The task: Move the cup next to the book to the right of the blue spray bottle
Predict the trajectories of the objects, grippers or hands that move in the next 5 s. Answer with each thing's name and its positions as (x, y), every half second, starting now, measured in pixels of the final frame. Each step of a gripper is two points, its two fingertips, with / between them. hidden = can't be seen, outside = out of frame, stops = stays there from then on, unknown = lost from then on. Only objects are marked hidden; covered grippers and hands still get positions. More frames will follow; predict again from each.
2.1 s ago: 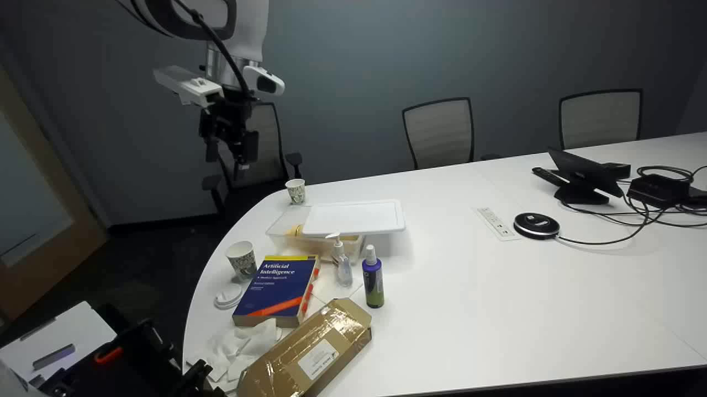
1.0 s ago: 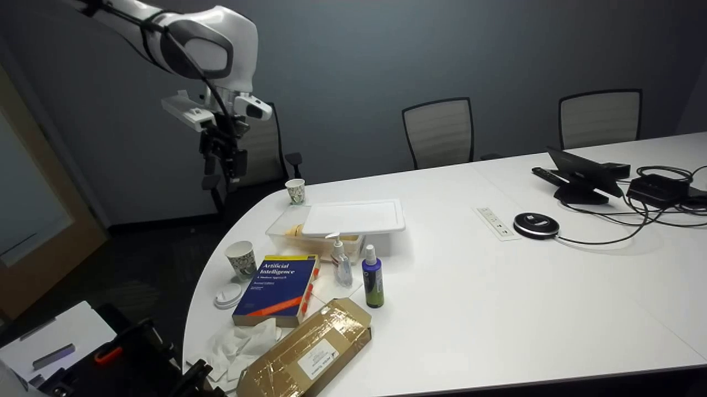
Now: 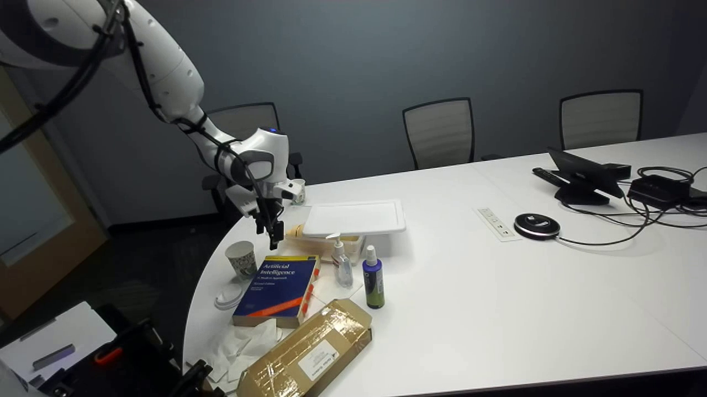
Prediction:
gripper: (274, 248)/(261, 234) (279, 251)/(266, 236) (268, 254)/(255, 239) (257, 261)/(245, 245) (257, 258)/(247, 241) (250, 258)/(240, 238) (248, 265)/(238, 244) (248, 268)/(238, 247) (245, 270)/(234, 251) (240, 269)/(236, 260) (240, 265)/(240, 265)

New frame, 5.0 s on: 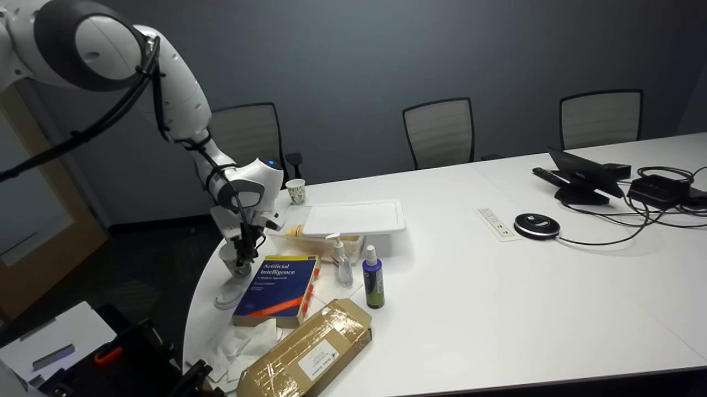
patterned paper cup: (235, 259) (239, 241) (272, 214) (317, 218) (351, 229) (360, 260) (361, 266) (373, 270) (386, 275) (391, 295) (396, 315)
gripper: (240, 265)/(240, 265) (241, 244)/(240, 244) (273, 216)/(272, 216) (319, 213)/(319, 212) (349, 232)/(349, 231) (355, 263)/(355, 262) (357, 269)/(357, 268) (366, 268)/(366, 267) (385, 280)/(385, 279) (395, 309)/(395, 308) (394, 326)/(394, 325)

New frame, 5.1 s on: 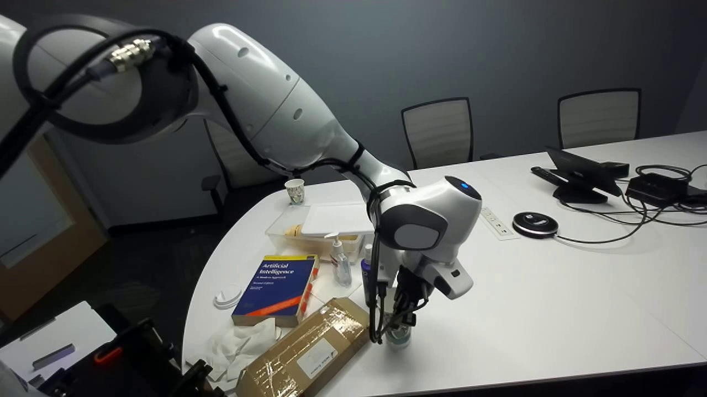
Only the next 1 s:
gripper: (394, 328)/(394, 325) (399, 334)/(399, 312) (408, 304)/(406, 273)

